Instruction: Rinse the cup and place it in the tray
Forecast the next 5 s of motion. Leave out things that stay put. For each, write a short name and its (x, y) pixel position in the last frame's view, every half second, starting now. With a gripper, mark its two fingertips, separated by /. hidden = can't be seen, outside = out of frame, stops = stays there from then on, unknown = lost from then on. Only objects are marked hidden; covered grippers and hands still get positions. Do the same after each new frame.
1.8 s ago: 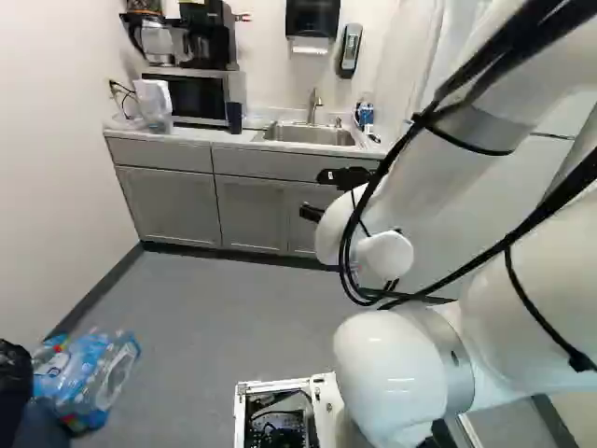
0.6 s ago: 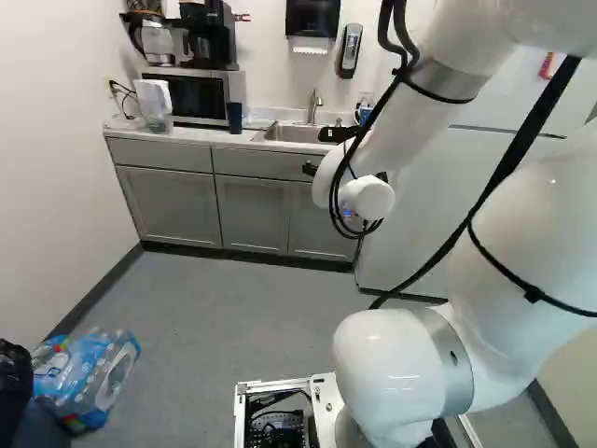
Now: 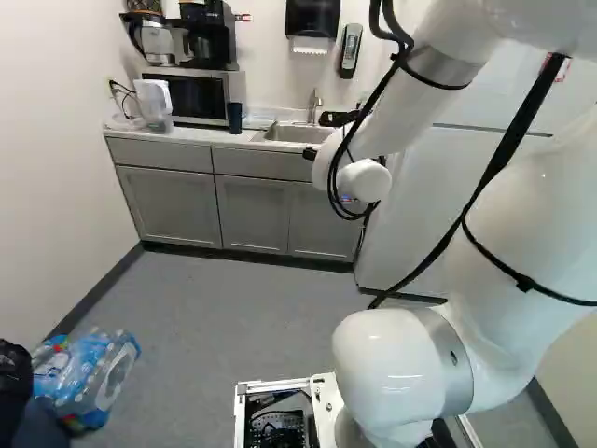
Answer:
black robot gripper: (307, 151)/(355, 156) (306, 144)/(354, 149) (306, 136)/(353, 141) (306, 127)/(352, 132) (306, 120)/(351, 124) (307, 113)/(351, 116) (308, 107)/(351, 111) (310, 102)/(352, 105) (310, 96)/(352, 100) stops

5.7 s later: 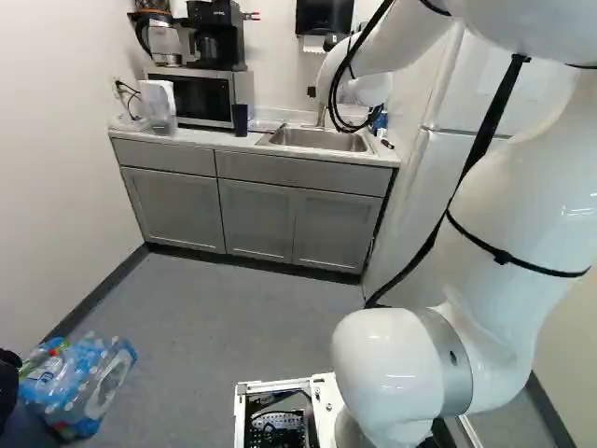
dark blue cup: (240, 120) (252, 121) (264, 123) (270, 126) (268, 129) (268, 132) (269, 134) (270, 136) stops

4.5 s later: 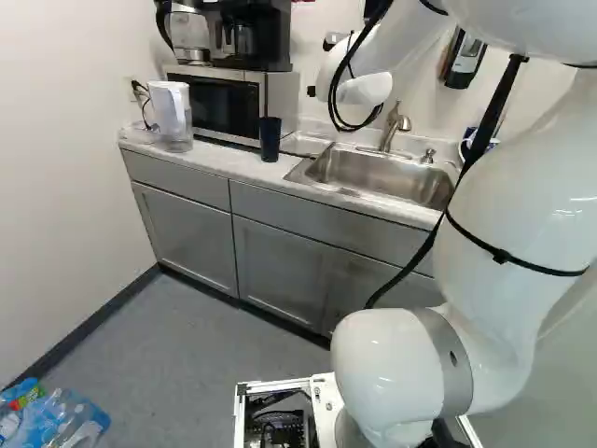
black robot gripper: (311, 91)/(352, 95) (315, 92)/(355, 96) (322, 94)/(360, 98) (328, 96)/(365, 101) (335, 99)/(371, 104) (342, 101)/(377, 106) (348, 102)/(382, 106) (353, 102)/(388, 107) (357, 103)/(391, 107) (358, 101)/(392, 106) (360, 97)/(393, 103)

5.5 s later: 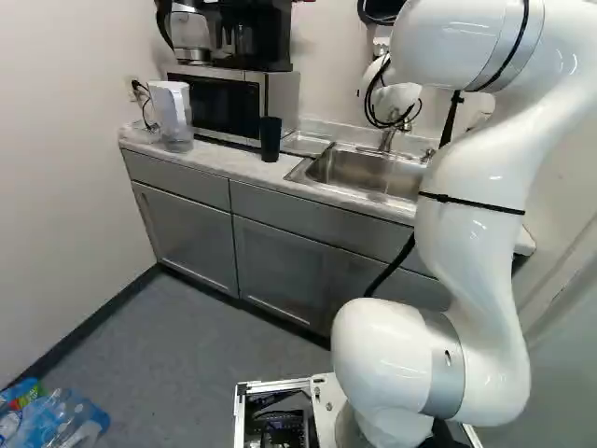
black robot gripper: (361, 94)/(395, 100) (361, 94)/(395, 100) (357, 93)/(392, 99) (353, 94)/(388, 100) (345, 99)/(381, 105) (343, 109)/(380, 114) (342, 120)/(380, 124) (348, 128)/(387, 132) (354, 135)/(394, 139) (361, 141)/(401, 146) (361, 143)/(402, 148)

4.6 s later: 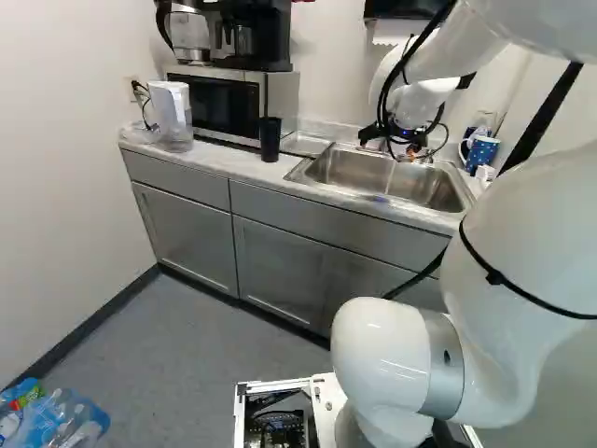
black robot gripper: (362, 143)/(403, 147) (361, 143)/(402, 148) (360, 144)/(401, 148) (349, 143)/(389, 147) (335, 143)/(375, 146) (321, 143)/(360, 145) (305, 142)/(344, 142) (290, 142)/(327, 140) (277, 137)/(312, 135) (263, 133)/(297, 133) (258, 135)/(292, 135)

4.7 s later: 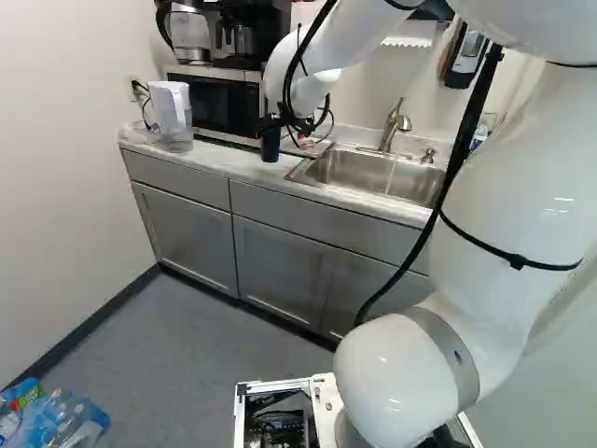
black robot gripper: (258, 133)/(292, 133) (258, 135)/(292, 135) (258, 137)/(292, 138) (257, 138)/(290, 140) (257, 140)/(289, 142) (256, 142)/(288, 144) (254, 143)/(288, 146) (254, 143)/(287, 147) (254, 142)/(287, 146) (257, 141)/(284, 144) (263, 138)/(281, 140)

